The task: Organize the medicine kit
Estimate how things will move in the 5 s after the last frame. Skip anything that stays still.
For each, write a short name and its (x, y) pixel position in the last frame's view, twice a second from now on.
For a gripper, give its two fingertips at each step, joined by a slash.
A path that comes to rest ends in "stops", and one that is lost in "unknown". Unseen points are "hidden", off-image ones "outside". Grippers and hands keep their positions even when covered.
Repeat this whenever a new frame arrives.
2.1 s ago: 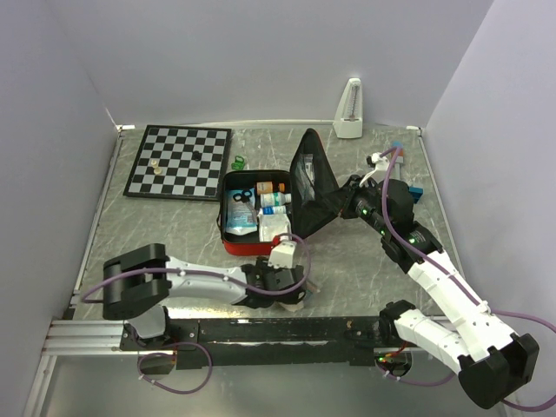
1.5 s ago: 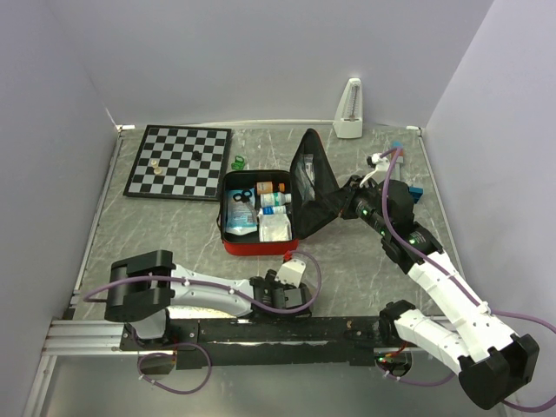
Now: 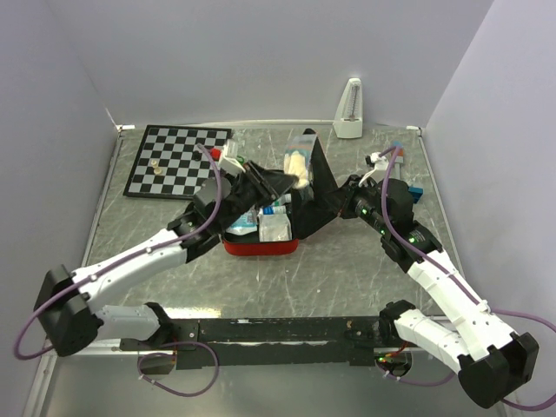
clear bag of cream gloves: (299, 162) (320, 157) (316, 163) (316, 165) (320, 164) (320, 166) (316, 170) (316, 171) (320, 172) (318, 174) (314, 178)
robot's left gripper: (294, 178)/(297, 177) (321, 173)/(321, 172) (315, 181)/(315, 179) (321, 180)/(322, 177) (317, 187)/(323, 179) (311, 187)/(323, 180) (298, 188)/(312, 183) (302, 177)/(305, 176) (315, 180)/(315, 180) (314, 179)/(314, 179) (292, 185)/(299, 185)

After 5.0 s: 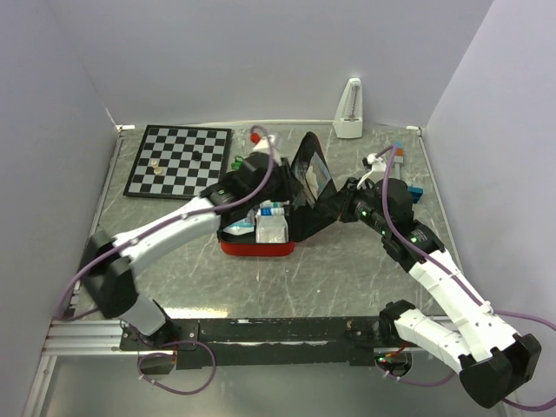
robot's left gripper: (295, 186)/(302, 186) (310, 169)/(315, 169) (309, 187)/(312, 187) (290, 176)/(296, 176) (316, 179)/(319, 179) (314, 184)/(315, 184) (290, 194)/(300, 194) (301, 169)/(321, 170) (316, 177)/(327, 179) (311, 181)/(319, 183) (305, 185)/(322, 188)

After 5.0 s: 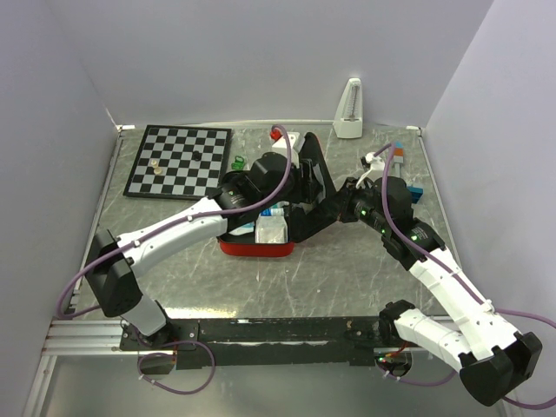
robot's left gripper: (305, 185)/(321, 187) (307, 188)/(323, 191) (316, 186)/(328, 188) (317, 186)/(323, 187) (316, 186)/(317, 186) (315, 189)/(318, 190) (297, 186)/(319, 192) (299, 175)/(308, 176) (309, 175)/(311, 175) (317, 182)/(317, 182) (315, 195)/(315, 195)

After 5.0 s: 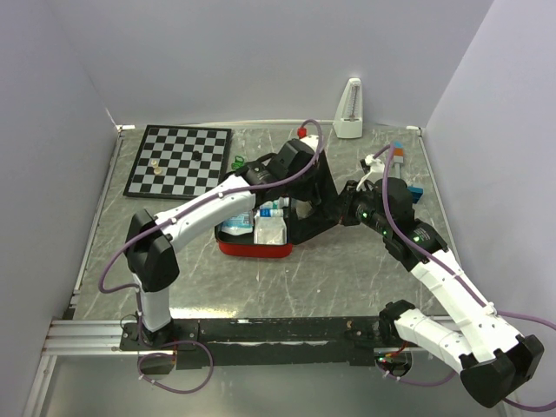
red first aid case: (276, 203) (276, 203) (270, 204) (260, 206) (256, 210) (255, 213) (259, 211) (272, 210) (282, 214) (283, 215) (280, 220)
clear bag of cream gloves: (306, 197) (305, 198) (299, 192) (289, 182) hidden hidden hidden hidden hidden hidden hidden
robot's left gripper: (315, 195)/(315, 195) (303, 191)/(322, 199) (240, 181)/(267, 182) (200, 223)/(224, 213) (200, 218)/(225, 205) (206, 214)/(226, 198) (222, 213)/(243, 203) (248, 196)/(271, 198) (239, 184)/(265, 188) (242, 212)/(253, 213) (260, 253)/(261, 253)
robot's right gripper: (324, 206)/(326, 206) (324, 206)/(326, 206) (305, 207)/(319, 205) (263, 212)/(278, 204) (285, 209)/(304, 207) (293, 218)/(311, 219) (282, 230)/(299, 233) (283, 239)/(301, 240) (298, 221)/(322, 220) (323, 181)/(345, 189) (314, 177)/(328, 183)

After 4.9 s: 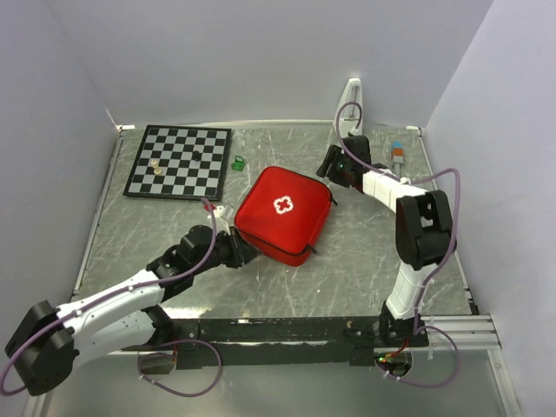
red first aid case: (283, 215) (269, 233) (258, 243) (255, 244) (261, 238) (272, 226) (280, 218) stops
robot's left gripper: (259, 251)/(260, 251) (257, 249)/(260, 249) (235, 252)/(245, 251) (213, 269)/(225, 259) (230, 274)/(246, 264) (237, 252)/(253, 247) (239, 223)/(255, 217) (244, 239)/(258, 239) (258, 260)/(271, 259) (260, 258)/(269, 257) (264, 259)/(270, 258)
robot's right gripper: (317, 173)/(331, 179) (307, 194)/(321, 201) (292, 218)/(310, 223) (294, 221)/(315, 226) (291, 226)/(312, 228) (302, 231)/(323, 232) (311, 217)/(333, 222) (300, 216)/(317, 215) (298, 221)/(309, 220) stops

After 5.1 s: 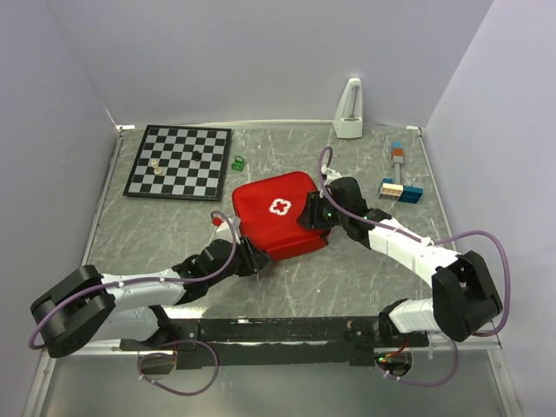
robot's left gripper: (264, 259)/(270, 258) (269, 257)/(269, 257) (270, 257)/(270, 257) (269, 258)/(269, 258) (269, 260)/(269, 260) (265, 263)/(265, 263) (263, 264)/(263, 264) (266, 266)/(266, 266) (273, 271)/(273, 271) stops
robot's right gripper: (297, 220)/(307, 219) (297, 220)/(307, 219) (305, 220)/(329, 222) (322, 228)/(332, 230) (328, 224)/(328, 224) (331, 221)/(331, 221) (331, 206)/(353, 216) (296, 242)/(315, 249) (294, 240)/(306, 247) (301, 239)/(301, 239) (310, 235)/(314, 237)

